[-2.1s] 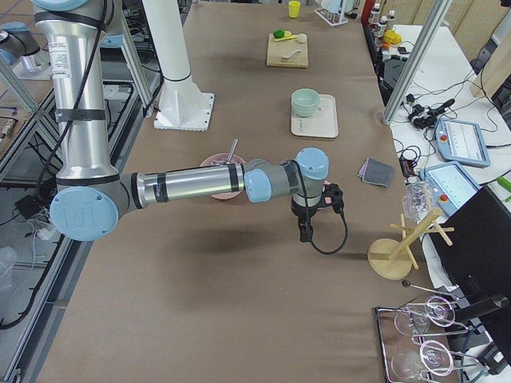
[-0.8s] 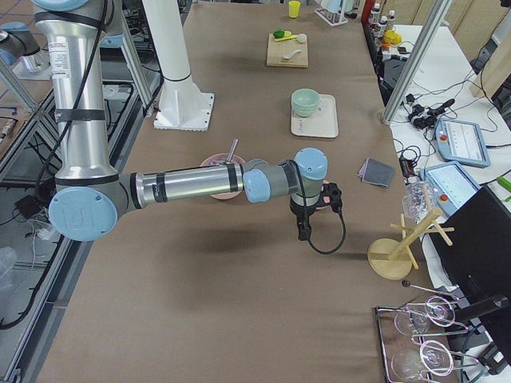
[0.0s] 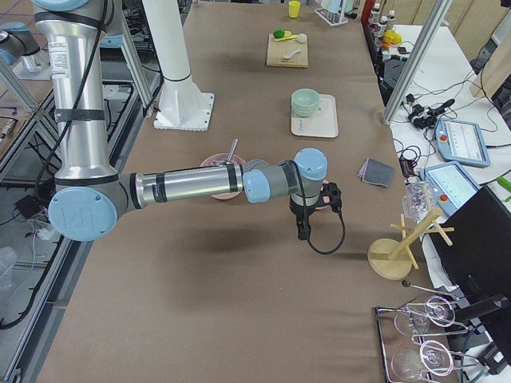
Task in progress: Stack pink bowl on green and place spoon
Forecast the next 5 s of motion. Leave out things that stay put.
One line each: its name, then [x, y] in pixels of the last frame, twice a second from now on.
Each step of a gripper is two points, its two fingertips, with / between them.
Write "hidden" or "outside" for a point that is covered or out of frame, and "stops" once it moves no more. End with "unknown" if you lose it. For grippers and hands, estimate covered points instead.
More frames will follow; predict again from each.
small pink bowl: [318, 195] [318, 195] [318, 195] [318, 195] [318, 195] [318, 195] [318, 195] [318, 195] [318, 195] [318, 195] [321, 166]
robot's left gripper: outside/[282, 3] outside/[282, 3] outside/[282, 3] outside/[282, 3] outside/[282, 4] [283, 0]/[282, 5] [284, 6]/[284, 11] [286, 19]/[289, 25] [287, 22]/[290, 27] [287, 23]/[291, 28] [286, 35]/[292, 41]
robot's right gripper: [296, 213]/[301, 237] [295, 212]/[300, 236] [295, 212]/[300, 236] [294, 211]/[299, 235] [293, 210]/[298, 234] [294, 209]/[299, 232] [295, 206]/[300, 229] [307, 198]/[309, 220] [312, 199]/[313, 217] [314, 202]/[314, 214] [321, 191]/[321, 192]

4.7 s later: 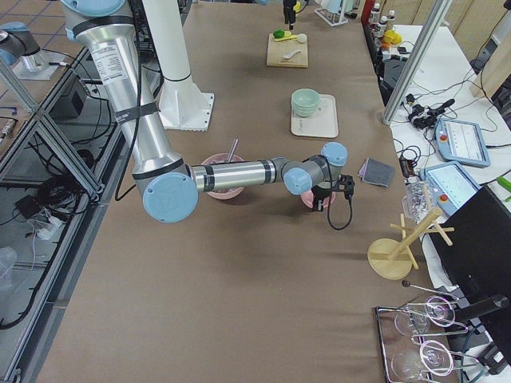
small pink bowl: [318, 195] [322, 148] [326, 104] [314, 90] [307, 83] [307, 84] [306, 88] [306, 95] hidden hidden [306, 97]
white spoon: [291, 54] [291, 54] [291, 54] hidden hidden hidden hidden hidden hidden [307, 73] hidden
robot's left gripper: [287, 26]/[291, 31] [285, 41]/[291, 47] [288, 48]/[292, 53] [289, 51]/[293, 54] [290, 52]/[293, 55] [291, 54]/[292, 54] [292, 54]/[293, 54] [295, 54]/[295, 55] [304, 61]/[304, 61] [310, 72]/[311, 72] [307, 85]/[309, 86]
robot's right gripper: [315, 204]/[315, 210] [325, 170]/[325, 171] [318, 112]/[318, 113] [307, 92]/[307, 93] [301, 92]/[301, 92] [301, 91]/[301, 92] [304, 97]/[303, 97] [304, 97]/[303, 99] [306, 93]/[302, 105] [314, 112]/[310, 130] [316, 122]/[312, 140]

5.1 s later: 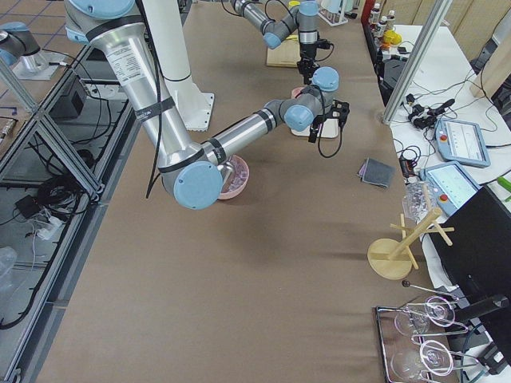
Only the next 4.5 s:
robot's left gripper: [306, 85]/[309, 87] [298, 63]/[308, 66] [293, 32]/[295, 37] [290, 6]/[287, 13] outside/[283, 6] outside/[281, 5] outside/[282, 3] outside stops
robot's right gripper: [316, 123]/[312, 141] [319, 130]/[316, 150] [322, 167]/[324, 188] [308, 210]/[315, 234] [294, 230]/[301, 256] [291, 234]/[298, 260] [292, 231]/[298, 257] stops

